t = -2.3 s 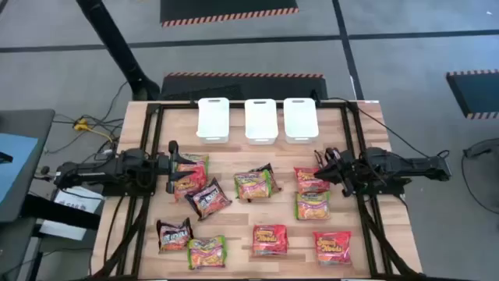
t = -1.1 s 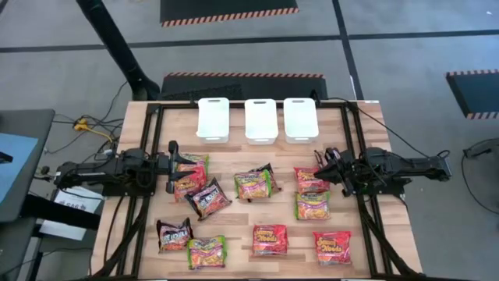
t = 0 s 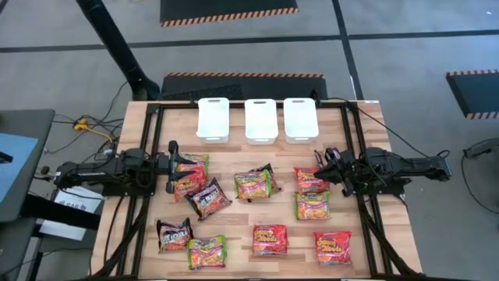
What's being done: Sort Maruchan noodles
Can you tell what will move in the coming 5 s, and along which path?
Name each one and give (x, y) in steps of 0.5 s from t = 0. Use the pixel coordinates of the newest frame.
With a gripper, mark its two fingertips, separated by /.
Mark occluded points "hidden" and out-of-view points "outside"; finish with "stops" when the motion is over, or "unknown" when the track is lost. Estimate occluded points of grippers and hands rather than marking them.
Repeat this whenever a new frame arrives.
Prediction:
robot's left gripper: (197, 165)/(196, 172) (197, 165)/(196, 172) (197, 165)/(196, 171) (197, 162)/(196, 166) (196, 160)/(196, 163) (196, 160)/(196, 163) (196, 156)/(196, 159) (192, 144)/(192, 147) (184, 131)/(183, 137) (208, 134)/(210, 141) (229, 136)/(231, 144)
robot's right gripper: (315, 177)/(313, 174) (315, 177)/(313, 174) (315, 177)/(313, 174) (315, 177)/(313, 174) (314, 175)/(313, 173) (314, 175)/(313, 173) (314, 175)/(313, 173) (314, 174)/(313, 171) (338, 160)/(336, 157) (357, 149)/(355, 146) (362, 146)/(360, 143)

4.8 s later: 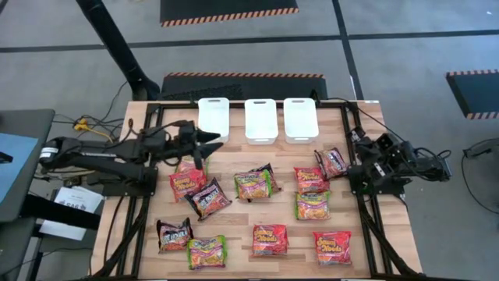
robot's left gripper: (222, 135)/(224, 143) (237, 139)/(239, 147) (248, 152)/(249, 159) (249, 162)/(250, 168) (248, 164)/(249, 172) (246, 166)/(247, 174) (250, 174)/(251, 181) (248, 174)/(249, 181) (248, 182)/(249, 182) (251, 177)/(251, 177) (250, 161)/(250, 161)

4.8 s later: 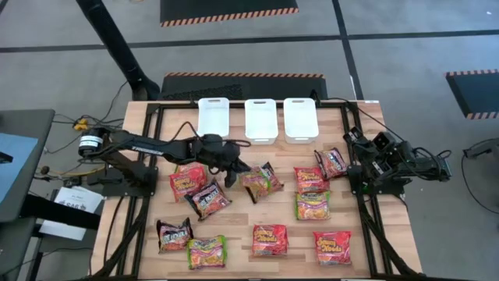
green noodle packet: (255, 182) (246, 166) (244, 158) (243, 154) (243, 154) (243, 154) (245, 154) (246, 154) (246, 152) (247, 148) (241, 138)
robot's left gripper: (251, 168)/(251, 168) (249, 153)/(249, 153) (246, 151)/(246, 151) (239, 147)/(242, 152) (243, 132)/(245, 139) (242, 143)/(245, 148) (241, 151)/(245, 156) (239, 156)/(243, 160) (245, 165)/(245, 165) (247, 159)/(247, 159) (237, 136)/(237, 136)

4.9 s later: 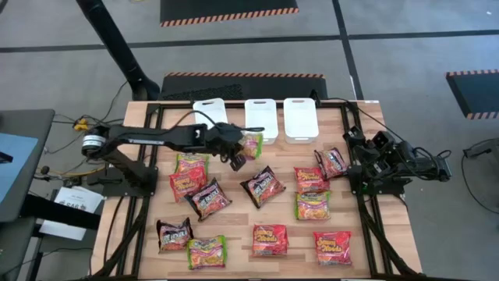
green noodle packet: (247, 145) (214, 107) (211, 104) (211, 103) (210, 103) (210, 105) stops
robot's left gripper: (243, 145)/(243, 145) (213, 109)/(213, 109) (211, 105)/(211, 105) (210, 99)/(210, 99) (210, 102)/(210, 102) (210, 104)/(211, 105) (207, 104)/(210, 107) (215, 103)/(218, 106) (216, 98)/(219, 101) (210, 103)/(212, 106) (203, 116)/(205, 118)
robot's right gripper: (355, 147)/(348, 138) (354, 147)/(347, 138) (354, 148)/(347, 138) (354, 147)/(347, 138) (354, 147)/(347, 138) (353, 146)/(346, 137) (353, 146)/(347, 137) (355, 141)/(349, 132) (345, 132)/(342, 121) (325, 126)/(327, 115) (303, 144)/(306, 133)

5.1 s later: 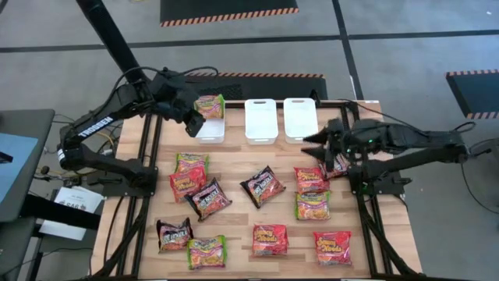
red noodle packet: (333, 247) (333, 247) (333, 247) (333, 247) (333, 248) (333, 248) (335, 252) (336, 256) (330, 251) (318, 230) (305, 195)
robot's right gripper: (300, 152)/(302, 142) (310, 206)/(310, 197) (329, 236)/(330, 225) (341, 253)/(341, 240) (340, 258)/(341, 246) (328, 251)/(330, 238) (328, 253)/(330, 241) (327, 249)/(328, 246) (322, 243)/(322, 243) (317, 233)/(317, 233) (304, 195)/(304, 195)

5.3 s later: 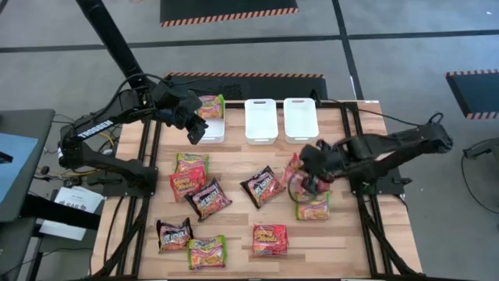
red noodle packet: (297, 172) (293, 128) (302, 91) (298, 85) (297, 97) (297, 105) (298, 108) stops
robot's left gripper: (206, 122)/(208, 125) (205, 122)/(208, 125) (205, 120)/(207, 123) (204, 119)/(207, 123) (204, 119)/(207, 123) (204, 119)/(207, 123) (201, 122)/(203, 126) (200, 121)/(203, 124) (196, 125)/(199, 130) (197, 131)/(202, 137) (199, 160)/(204, 167)
robot's right gripper: (299, 168)/(299, 168) (295, 124)/(295, 124) (305, 89)/(305, 89) (300, 84)/(300, 84) (297, 100)/(297, 100) (297, 104)/(297, 103) (295, 106)/(297, 101) (296, 103)/(300, 94) stops

